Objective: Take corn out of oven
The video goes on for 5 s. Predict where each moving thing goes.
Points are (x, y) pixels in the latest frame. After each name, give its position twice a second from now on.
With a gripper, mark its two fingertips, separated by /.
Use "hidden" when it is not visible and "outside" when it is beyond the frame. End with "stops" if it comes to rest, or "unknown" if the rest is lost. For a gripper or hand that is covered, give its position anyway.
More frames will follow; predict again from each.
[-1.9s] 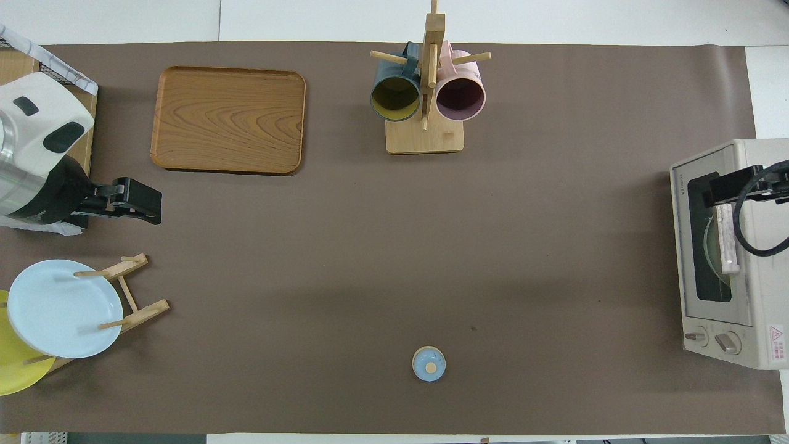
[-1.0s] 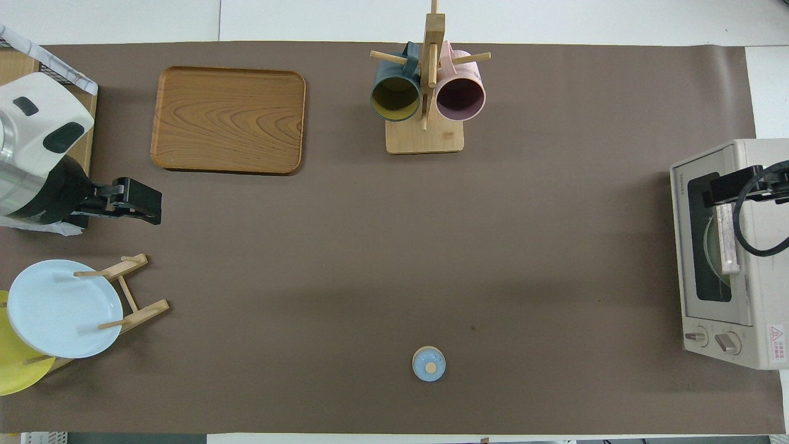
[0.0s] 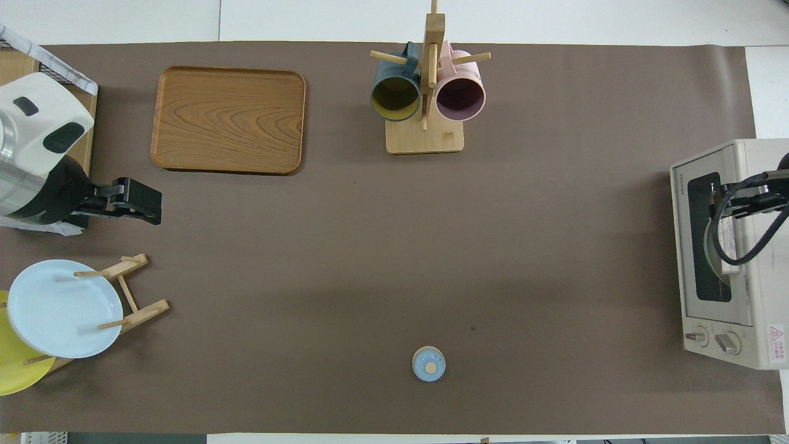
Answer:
oven door with glass window: (709, 232) (709, 232) (709, 232) (709, 232) (709, 232) (709, 232) (709, 232) (707, 232) (684, 236) (665, 237) (648, 240)
robot's right gripper: (740, 209)/(713, 211) (729, 213)/(728, 213) (741, 215)/(740, 215) (739, 221)/(739, 221) (728, 219)/(728, 219) (723, 225)/(722, 225) (730, 229)/(729, 229) (726, 229)/(726, 229) (677, 229)/(676, 229) (629, 227)/(629, 227) (604, 226)/(603, 226)

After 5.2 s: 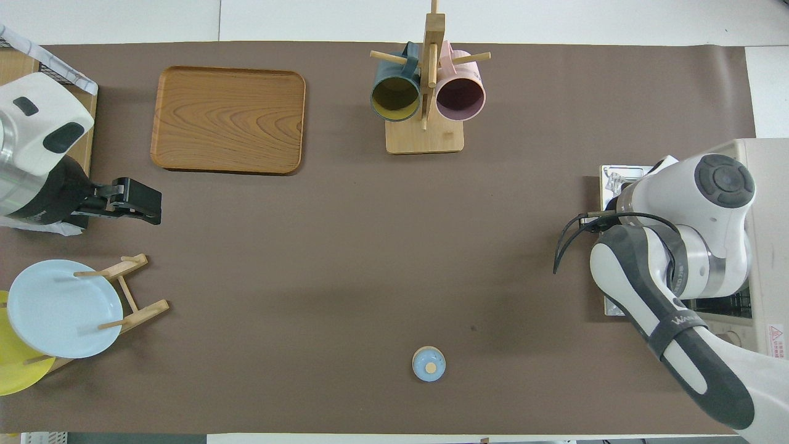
light green plate: (715, 248) (715, 248) (715, 248) hidden hidden hidden (670, 236) (544, 239) (433, 253) hidden (429, 254)
yellow corn cob: hidden hidden (703, 247) hidden hidden hidden hidden hidden (441, 255) hidden (432, 256)
robot's left gripper: (153, 214)/(84, 218) (153, 214)/(84, 218) (153, 214)/(84, 218) (153, 214)/(84, 218) (153, 214)/(84, 218) (153, 214)/(84, 218) (152, 214)/(83, 218) (144, 211)/(75, 217) (142, 208)/(74, 214) (145, 203)/(76, 209) (204, 208)/(139, 206)
robot's right gripper: (593, 226)/(592, 226) (578, 218)/(578, 218) (613, 213)/(594, 212) (666, 235)/(646, 234) (665, 242)/(649, 240) (650, 238)/(648, 238) (542, 219)/(541, 219) (423, 235)/(422, 235) (390, 243)/(387, 242) (428, 220)/(409, 217) (530, 217)/(529, 217)

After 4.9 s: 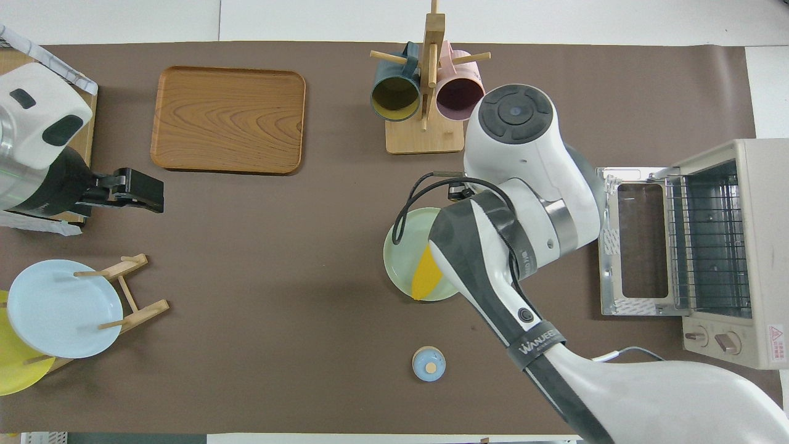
oven door with glass window: (640, 241) (640, 241) (640, 241) (640, 241) (643, 240) (692, 235) (702, 233) (709, 232) stops
yellow corn cob: (433, 257) (428, 254) (433, 254) (435, 255) (435, 255) (438, 256) (434, 250) (392, 225) (243, 140) (229, 111) (225, 106)
robot's left gripper: (184, 206)/(117, 206) (293, 216)/(237, 212) (394, 225)/(344, 221) (454, 242)/(408, 241) (455, 252)/(412, 255) (452, 252)/(411, 256) (437, 241)/(413, 244) (361, 198)/(335, 202) (254, 141)/(227, 145) (241, 107)/(217, 111) (239, 106)/(216, 110)
robot's right gripper: (516, 213)/(515, 213) (567, 233)/(567, 233) (585, 242)/(584, 242) (593, 243)/(592, 243) (600, 243)/(599, 243) (694, 238)/(694, 238) (730, 241)/(730, 241) (739, 226)/(738, 226) (728, 211)/(722, 211) (755, 209)/(698, 214) (769, 215)/(700, 220)

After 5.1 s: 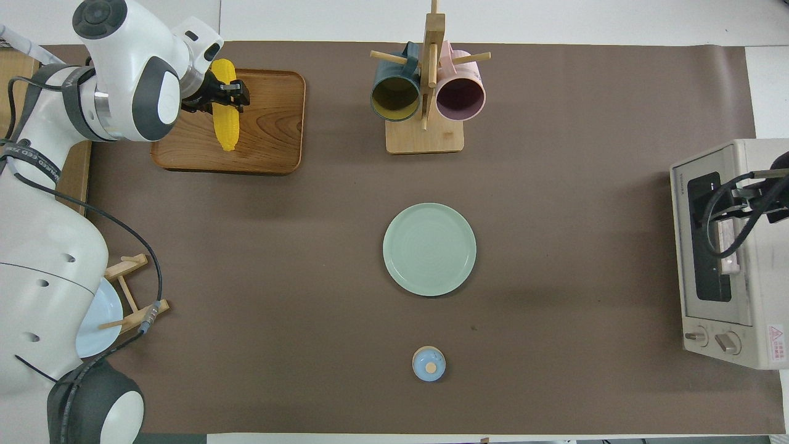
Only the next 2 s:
robot's left gripper: (236, 105)/(213, 108) (239, 100)/(200, 104) (206, 97)/(157, 102) (154, 149)/(92, 154) (131, 228)/(61, 234)

